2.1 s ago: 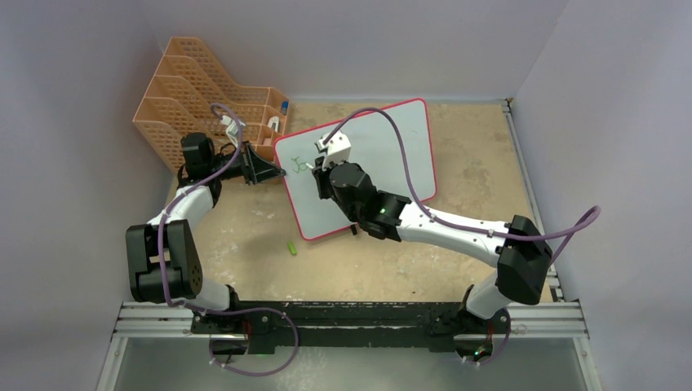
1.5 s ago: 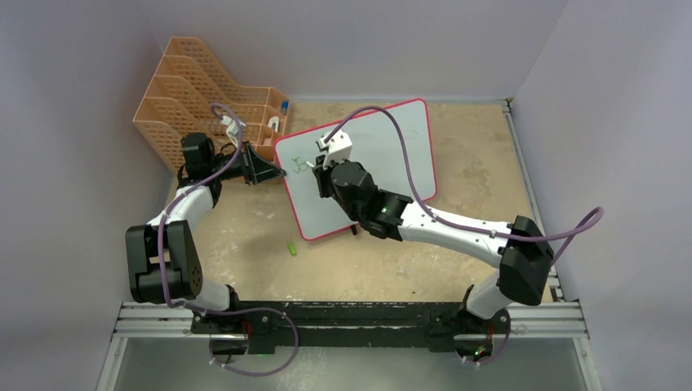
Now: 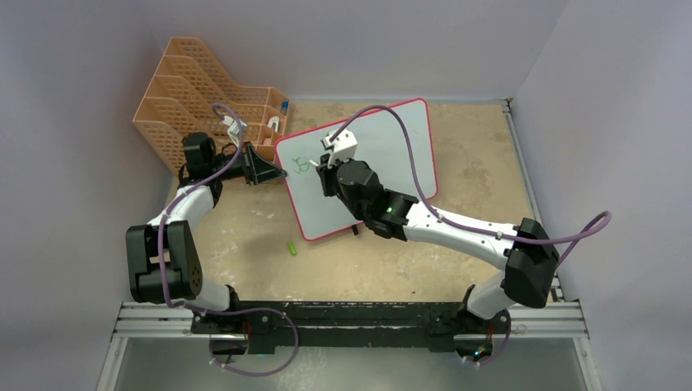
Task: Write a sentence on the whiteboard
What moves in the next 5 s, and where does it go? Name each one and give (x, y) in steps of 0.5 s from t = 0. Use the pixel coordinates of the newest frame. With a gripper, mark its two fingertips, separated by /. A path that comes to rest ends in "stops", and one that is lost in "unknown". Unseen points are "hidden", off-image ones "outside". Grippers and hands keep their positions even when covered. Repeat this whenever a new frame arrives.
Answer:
robot's right gripper: (319, 165)/(321, 165) (318, 167)/(320, 166) (320, 167)/(321, 166) (324, 172)/(326, 171) (326, 170)/(328, 169) (326, 168)/(328, 167) (325, 165)/(327, 164) (324, 165)/(326, 165) (324, 167)/(326, 166) (324, 170)/(325, 169) (322, 180)/(324, 179)

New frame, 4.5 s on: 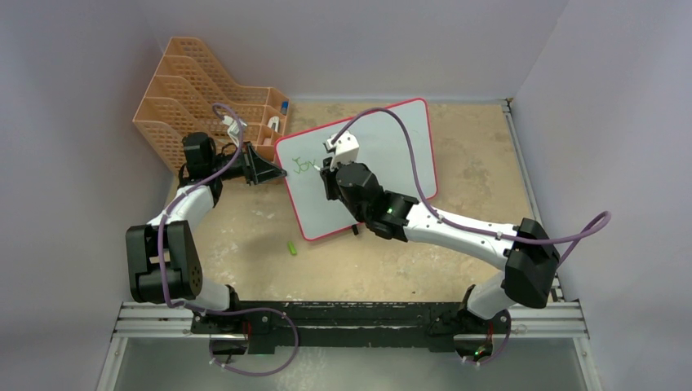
white marker with green tip: (323, 172) (327, 171) (330, 171) (337, 163) stops
robot's right gripper: (324, 170)/(325, 169) (322, 180)/(324, 179) (327, 175)/(329, 175) (343, 163)/(345, 163) (341, 159)/(343, 158) stops

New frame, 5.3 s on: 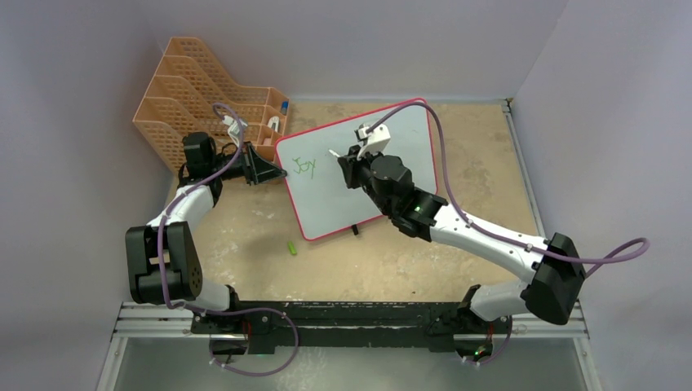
white marker with green tip: (339, 157) (339, 160) (338, 163) stops

